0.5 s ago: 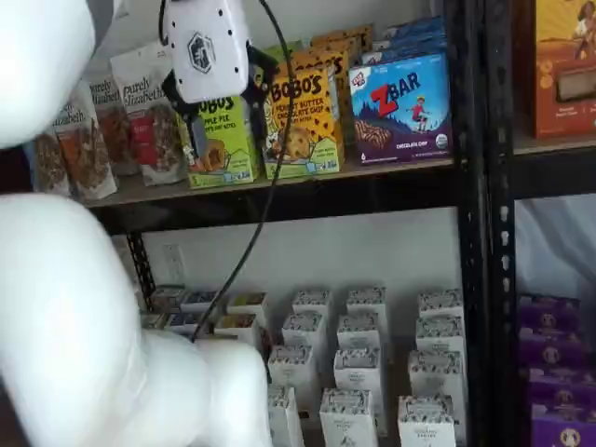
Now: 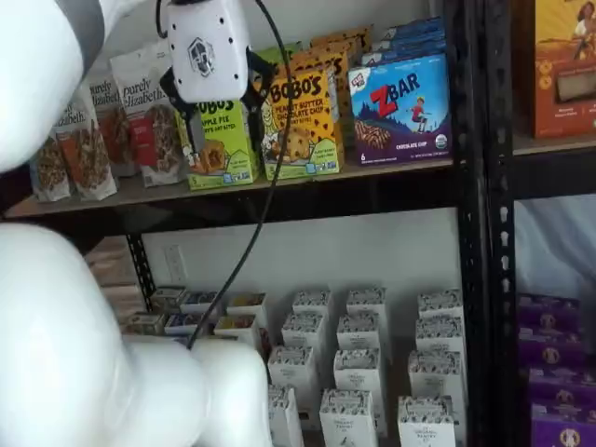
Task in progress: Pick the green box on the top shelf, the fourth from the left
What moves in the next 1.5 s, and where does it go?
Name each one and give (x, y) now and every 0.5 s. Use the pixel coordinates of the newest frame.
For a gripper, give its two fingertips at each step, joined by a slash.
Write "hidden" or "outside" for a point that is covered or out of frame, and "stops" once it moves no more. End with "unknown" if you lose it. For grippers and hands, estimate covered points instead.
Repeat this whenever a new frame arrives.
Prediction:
white gripper with black fingers: (197, 153)/(258, 147) (194, 149)/(250, 144) (189, 137)/(240, 133) (186, 115)/(234, 111)

